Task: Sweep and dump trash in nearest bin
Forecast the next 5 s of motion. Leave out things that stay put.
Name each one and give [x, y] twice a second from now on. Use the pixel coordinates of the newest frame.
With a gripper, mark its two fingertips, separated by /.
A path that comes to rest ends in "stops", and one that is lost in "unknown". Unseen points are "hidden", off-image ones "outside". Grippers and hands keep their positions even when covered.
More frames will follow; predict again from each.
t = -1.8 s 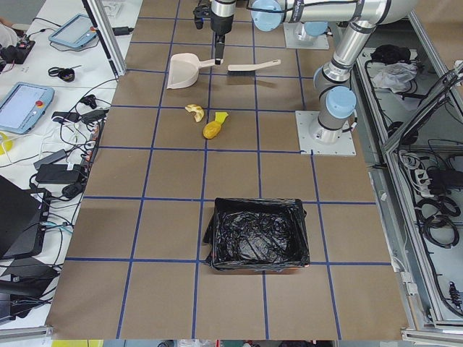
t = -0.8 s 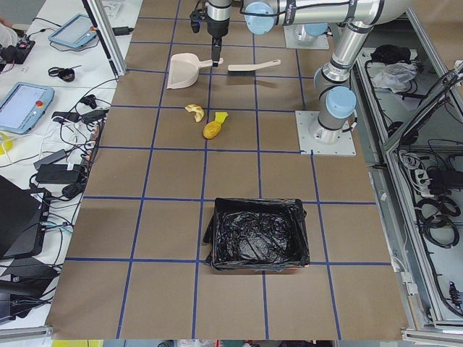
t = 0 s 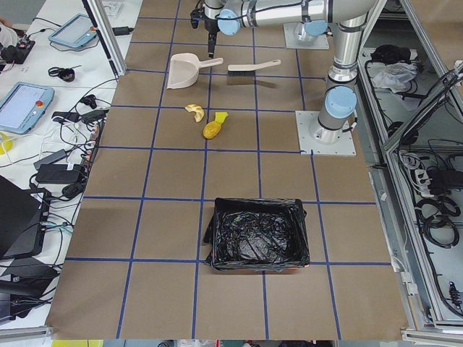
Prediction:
beige dustpan: [186, 70] [186, 70] [186, 70] [186, 69] [186, 67] [187, 64] [187, 65] [187, 65] [187, 65] [173, 68] [159, 71]
robot's left gripper: [211, 57]/[213, 44] [214, 60]/[215, 48] [214, 66]/[216, 55] [217, 67]/[218, 60] [217, 63]/[218, 58] [217, 62]/[217, 59] [217, 65]/[218, 56] [217, 65]/[218, 55] [218, 64]/[218, 59] [215, 62]/[215, 58] [196, 67]/[196, 62]
robot's right gripper: outside outside [254, 7]/outside [264, 22]/[262, 13] [270, 36]/[268, 26] [272, 53]/[269, 43] [274, 64]/[271, 54] [275, 71]/[272, 63] [275, 71]/[272, 64] [273, 71]/[271, 63] [270, 69]/[270, 63]

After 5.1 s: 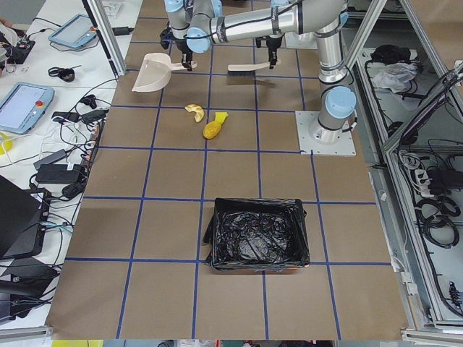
beige dustpan: [156, 72] [156, 94] [177, 124] [197, 148] [202, 150] [207, 153] [212, 155] stops
beige hand brush: [250, 69] [250, 68] [247, 65] [243, 64] [238, 70] [234, 76] [231, 83] [236, 93] [241, 103] [239, 112] [233, 121]
robot's left gripper: [190, 71]/[191, 65] [190, 96]/[192, 90] [201, 139]/[207, 134] [206, 176]/[215, 174] [205, 185]/[214, 184] [205, 187]/[213, 186] [203, 184]/[211, 183] stops
robot's right gripper: [270, 69]/[269, 63] [270, 68]/[269, 64] [268, 67]/[268, 64] [262, 62]/[262, 59] [256, 58]/[257, 56] [249, 69]/[251, 66] [250, 93]/[252, 90] [255, 106]/[258, 103] [257, 114]/[260, 111] [260, 117]/[263, 114] [254, 126]/[257, 123]

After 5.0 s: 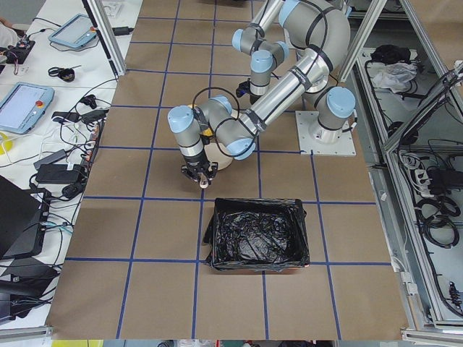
beige hand brush: [233, 121] [230, 124] [228, 128] [221, 117] [209, 92] [206, 93] [208, 101] [215, 113] [222, 125] stops
orange-yellow bread roll: [212, 130] [215, 140] [218, 150] [219, 155] stops
robot's right gripper: [254, 126]/[257, 123] [253, 132]/[254, 128] [256, 134]/[254, 131] [247, 121]/[247, 118] [231, 96]/[233, 93] [223, 93]/[226, 90] [227, 107]/[229, 104] [245, 123]/[244, 120] [249, 127]/[249, 124] [242, 115]/[242, 112] [241, 119]/[242, 116]

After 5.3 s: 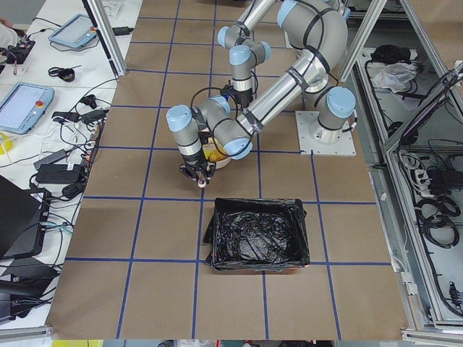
beige dustpan: [210, 154] [210, 154] [209, 153] [208, 151] [206, 147] [205, 143] [200, 141] [195, 140] [200, 157] [207, 179] [216, 203]
beige hand brush: [221, 124] [211, 104] [200, 84] [202, 72] [216, 68] [231, 63] [238, 64] [242, 67] [244, 68] stops
curved pale bread piece: [211, 147] [211, 146] [211, 146] [211, 144] [211, 139] [211, 134] [210, 132] [209, 131] [213, 147] [219, 166] [226, 189]
yellow sponge piece: [207, 154] [207, 154] [206, 154] [206, 152] [205, 148] [204, 145] hidden hidden hidden hidden [220, 208]
orange-yellow bread roll: [218, 155] [218, 155] [218, 155] [217, 153] [215, 148] [214, 144] [212, 142] [210, 141] [217, 160] [226, 184] [235, 210]
robot's left gripper: [200, 183]/[208, 182] [200, 183]/[208, 182] [200, 183]/[208, 182] [199, 181]/[207, 181] [198, 176]/[206, 176] [197, 172]/[205, 172] [194, 170]/[202, 170] [192, 172]/[201, 171] [201, 184]/[211, 182] [226, 218]/[236, 215] [243, 249]/[254, 246]
robot's right gripper: [245, 128]/[246, 126] [250, 132]/[250, 130] [231, 100]/[233, 97] [210, 59]/[212, 56] [226, 43]/[227, 40] [251, 55]/[250, 52] [261, 63]/[260, 60] [263, 65]/[262, 62] [264, 66]/[264, 63] [264, 67]/[263, 62] [263, 67]/[261, 60]

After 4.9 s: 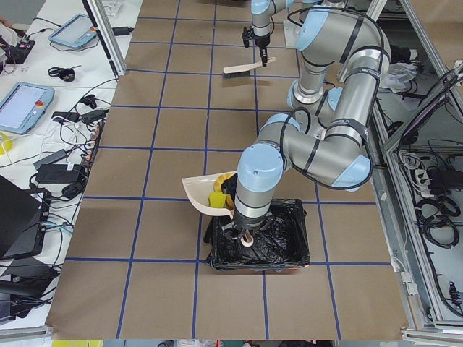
beige dustpan: [213, 195] [223, 224] [222, 231] [219, 234] [220, 232] [218, 225] [216, 217] [210, 181] [191, 139] [162, 108] [154, 90]
curved pale bread piece: [223, 181] [233, 209] [233, 216] [231, 220] hidden hidden hidden [247, 215] stops
yellow sponge piece: [217, 200] [227, 228] [224, 232] [224, 230] [235, 216] [239, 225] [241, 238] [242, 244] stops
orange-yellow bread roll: [232, 202] [243, 230] [239, 233] [235, 233] hidden hidden [247, 256] stops
robot's left gripper: [239, 240]/[250, 237] [250, 273]/[261, 269] [245, 284]/[256, 282] [232, 273]/[244, 273] [232, 269]/[245, 270] [231, 270]/[244, 272] [221, 252]/[234, 255] [203, 199]/[215, 202] [187, 151]/[198, 151] [187, 121]/[195, 117] [190, 99]/[194, 93]
robot's right gripper: [263, 67]/[262, 61] [252, 60]/[250, 51] [238, 34]/[237, 22] [233, 4]/outside outside stops

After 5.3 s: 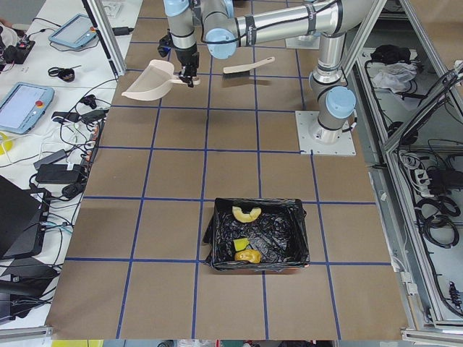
beige dustpan: [153, 81] [158, 71] [164, 64] [170, 60] [174, 62] [177, 64] [179, 65] [181, 66] [182, 67] stops
robot's left gripper: [192, 86]/[195, 80] [197, 69]/[199, 64] [199, 65]/[200, 60] [203, 60]/[204, 56] [205, 60]/[206, 56] [209, 63]/[210, 58] [211, 63]/[212, 59] [211, 64]/[212, 60] [212, 64]/[213, 59] [215, 65]/[216, 60] [216, 65]/[217, 53]

